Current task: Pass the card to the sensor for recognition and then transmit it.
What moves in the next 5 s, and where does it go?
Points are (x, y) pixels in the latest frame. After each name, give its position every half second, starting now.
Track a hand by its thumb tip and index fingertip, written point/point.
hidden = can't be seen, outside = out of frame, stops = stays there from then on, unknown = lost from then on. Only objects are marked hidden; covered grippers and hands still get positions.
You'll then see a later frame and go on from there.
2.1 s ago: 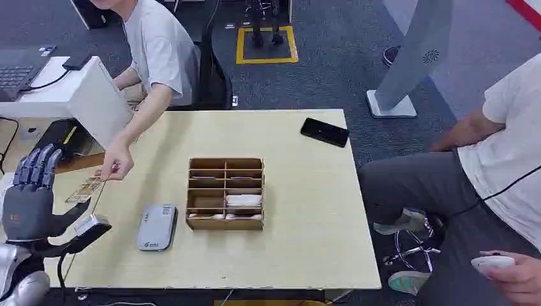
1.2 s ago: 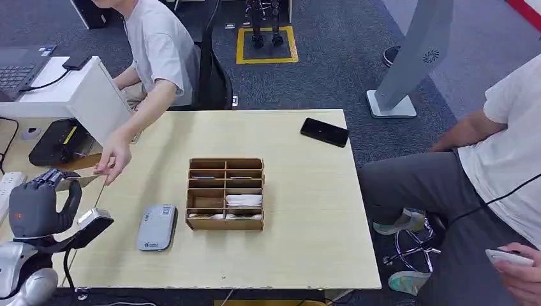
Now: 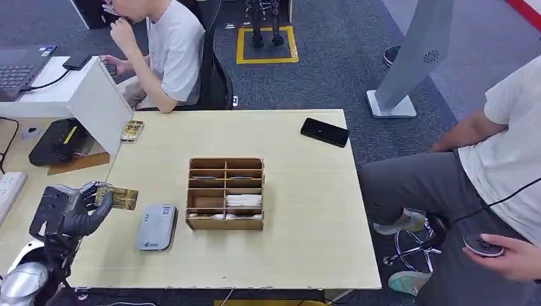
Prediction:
gold printed card: (117, 198) (127, 207) (138, 216) (141, 221) (139, 223) (139, 227) (139, 229) (141, 231) (139, 203) (116, 151) (101, 136)
gray card reader: (156, 227) (156, 227) (156, 227) (156, 227) (156, 227) (156, 228) (156, 232) (156, 233) (165, 232) (174, 231) (175, 231)
gold printed card: hidden hidden hidden hidden hidden hidden hidden hidden hidden (211, 239) (216, 249)
white handheld controller: (484, 246) (471, 247) (459, 248) (456, 251) (452, 252) (451, 252) (457, 248) (485, 234) (491, 223) (479, 217) (468, 213)
robot hand: (110, 194)/(108, 185) (121, 204)/(119, 194) (132, 214)/(129, 204) (136, 218)/(133, 209) (135, 221)/(132, 211) (135, 225)/(131, 215) (135, 228)/(132, 218) (136, 229)/(133, 220) (134, 202)/(132, 202) (108, 152)/(110, 159) (90, 140)/(83, 135)
left person's right-side hand: (113, 30)/(118, 19) (113, 30)/(117, 20) (112, 30)/(116, 21) (111, 30)/(115, 21) (111, 30)/(115, 20) (111, 30)/(115, 21) (111, 31)/(115, 21) (111, 31)/(116, 22) (111, 30)/(116, 21) (110, 32)/(115, 21) (109, 44)/(113, 34)
right person's hand: (482, 237)/(464, 249) (469, 238)/(453, 251) (456, 240)/(443, 253) (452, 242)/(441, 256) (449, 244)/(438, 257) (447, 245)/(437, 258) (455, 240)/(442, 252) (491, 226)/(465, 233) (494, 214)/(467, 223) (476, 205)/(457, 219) (462, 200)/(448, 217)

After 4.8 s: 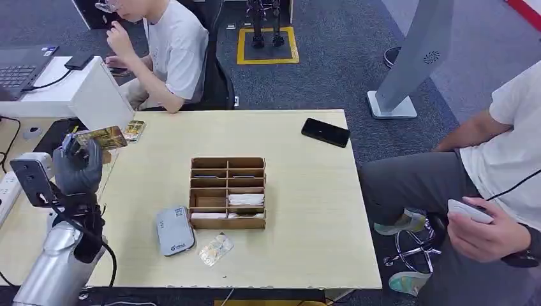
gold printed card: (101, 139) (99, 130) (98, 121) (96, 112) (148, 133) (160, 138) stops
gold printed card: hidden hidden hidden hidden hidden (154, 125) (183, 157) (199, 202) (209, 226) (214, 252) (214, 252)
white handheld controller: (470, 212) (466, 215) (462, 218) (458, 221) (516, 168) (507, 166) (475, 174) (463, 176) (459, 176) stops
dark smartphone: (116, 70) (117, 76) (118, 81) (118, 87) (117, 87) hidden hidden hidden hidden hidden hidden
robot hand: (92, 142)/(85, 139) (87, 136)/(80, 127) (81, 130)/(76, 115) (76, 123)/(71, 102) (75, 137)/(43, 92) (136, 169)/(103, 111) (168, 199)/(157, 147) (171, 202)/(170, 157) (172, 202)/(173, 159) (175, 203)/(176, 160) (178, 203)/(178, 160)
left person's right-side hand: (108, 34)/(113, 22) (111, 59)/(113, 52) (113, 83)/(113, 83) (116, 108)/(113, 113) (121, 133)/(120, 139) (150, 126)/(151, 136) (183, 149)/(182, 157) (193, 197)/(198, 204) (204, 219)/(215, 223) (207, 223)/(215, 227) (200, 153)/(198, 161)
left person's left-side hand: (107, 62)/(112, 74) (109, 68)/(116, 80) (112, 75)/(119, 87) (115, 81)/(123, 93) (115, 82)/(121, 93) (116, 85)/(120, 96) outside outside outside outside outside
right person's hand: (464, 199)/(450, 216) (459, 202)/(446, 219) (453, 206)/(443, 222) (448, 210)/(440, 225) (500, 162)/(497, 178) (492, 158)/(493, 174) (463, 168)/(467, 183) (450, 173)/(456, 187) (446, 174)/(452, 188) stops

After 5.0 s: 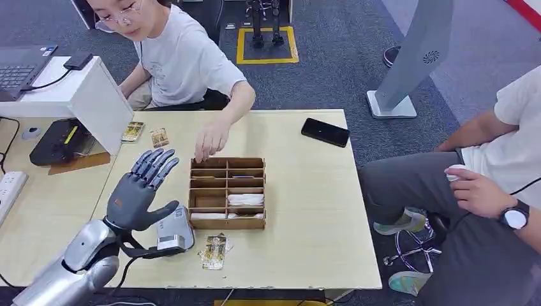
white handheld controller: (457, 174) (453, 171) (447, 171) (440, 171) (434, 171) (428, 171) (422, 173) (416, 179) (413, 181) (409, 174) (408, 176)
robot hand: (178, 203)/(178, 160) (179, 203)/(178, 158) (186, 207)/(186, 162) (192, 208)/(191, 161) (195, 206)/(194, 158) (198, 205)/(197, 156) (202, 204)/(200, 155) (203, 203)/(200, 155) (201, 204)/(200, 156) (200, 205)/(198, 157) (201, 200)/(199, 153)
left person's right-side hand: (200, 153)/(198, 161) (156, 134)/(153, 146) (154, 135)/(152, 148) (153, 137)/(150, 149) (167, 91)/(166, 94) (190, 12)/(194, 3) (191, 20)/(195, 10) (189, 21)/(194, 11) (189, 21)/(194, 11) (189, 21)/(194, 10) (189, 19)/(192, 6)
right person's hand: (445, 171)/(451, 184) (440, 168)/(445, 182) (433, 169)/(438, 182) (426, 170)/(431, 182) (419, 169)/(425, 182) (414, 168)/(419, 181) (409, 171)/(415, 183) (402, 178)/(409, 189) (399, 179)/(407, 191) (396, 172)/(402, 184) (394, 174)/(402, 186)

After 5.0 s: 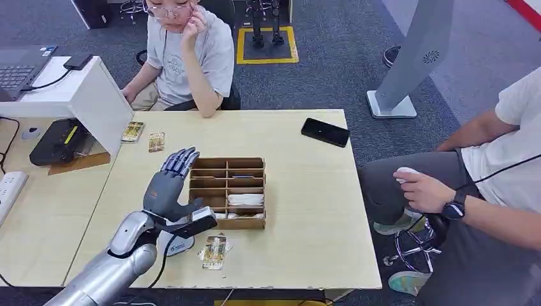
robot hand: (201, 200)/(199, 153) (202, 199)/(198, 152) (203, 200)/(199, 152) (204, 200)/(200, 153) (206, 200)/(201, 153) (207, 201)/(202, 153) (208, 201)/(202, 153) (208, 200)/(203, 151) (208, 199)/(204, 150) (206, 196)/(204, 156) (200, 188)/(204, 169)
left person's right-side hand: (189, 19)/(192, 6) (188, 22)/(194, 11) (194, 70)/(201, 66) (199, 118)/(207, 120) (204, 157)/(213, 164) (205, 158)/(212, 162) (205, 158)/(212, 161) (204, 160)/(212, 163) (202, 161)/(211, 165) (202, 163)/(210, 168) (201, 167)/(209, 173)

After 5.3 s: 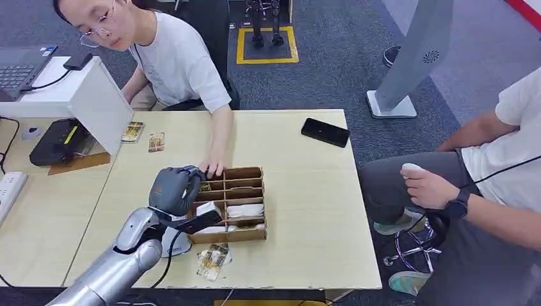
white handheld controller: (413, 172) (413, 172) (414, 172) (417, 175) (449, 176) (473, 176) (482, 174) (485, 174) (470, 180) (470, 183) (475, 180)
robot hand: (197, 183)/(204, 177) (197, 184)/(204, 178) (206, 193)/(205, 152) (208, 196)/(203, 149) (205, 197)/(202, 150) (200, 200)/(197, 152) (192, 205)/(186, 154) (185, 210)/(179, 157) (185, 213)/(187, 165) (185, 219)/(196, 173) (178, 220)/(194, 175)
left person's right-side hand: (200, 170)/(209, 177) (200, 171)/(209, 179) (202, 169)/(211, 175) (216, 162)/(231, 160) (217, 163)/(228, 168) (216, 163)/(224, 173) (210, 162)/(216, 171) (207, 163)/(214, 170) (214, 170)/(226, 174) (216, 170)/(224, 175) (219, 169)/(227, 174)
right person's hand: (402, 172)/(406, 182) (400, 170)/(406, 182) (401, 170)/(407, 182) (403, 173)/(409, 186) (435, 173)/(440, 188) (458, 171)/(462, 187) (467, 167)/(472, 182) (472, 166)/(476, 180) (457, 176)/(464, 189) (457, 180)/(465, 191) (463, 178)/(470, 189)

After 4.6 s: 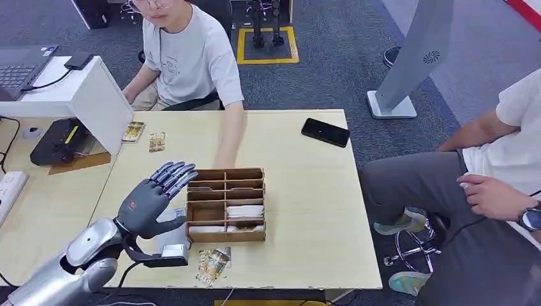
white handheld controller: (470, 182) (477, 180) (480, 176) (476, 172) (464, 170) (455, 172) (449, 178) (446, 181) (444, 183) (444, 183) (454, 178)
robot hand: (184, 219)/(197, 173) (177, 221)/(194, 175) (175, 222)/(195, 173) (177, 223)/(200, 173) (186, 222)/(209, 172) (194, 220)/(217, 169) (196, 219)/(217, 167) (194, 216)/(214, 165) (194, 215)/(211, 163) (194, 212)/(207, 163) (193, 205)/(203, 171)
left person's right-side hand: (215, 171)/(223, 175) (220, 169)/(228, 173) (222, 168)/(230, 173) (224, 167)/(232, 172) (233, 166)/(246, 173) (245, 167)/(266, 181) (246, 170)/(266, 191) (248, 171)/(265, 193) (251, 172)/(265, 195) stops
right person's hand: (457, 179)/(465, 190) (464, 178)/(472, 188) (467, 171)/(473, 183) (464, 167)/(469, 178) (451, 167)/(457, 178) (441, 172)/(447, 182) (435, 178)/(442, 189) (432, 182)/(439, 193) (431, 184)/(438, 194) (432, 184)/(439, 195) (441, 180)/(447, 191)

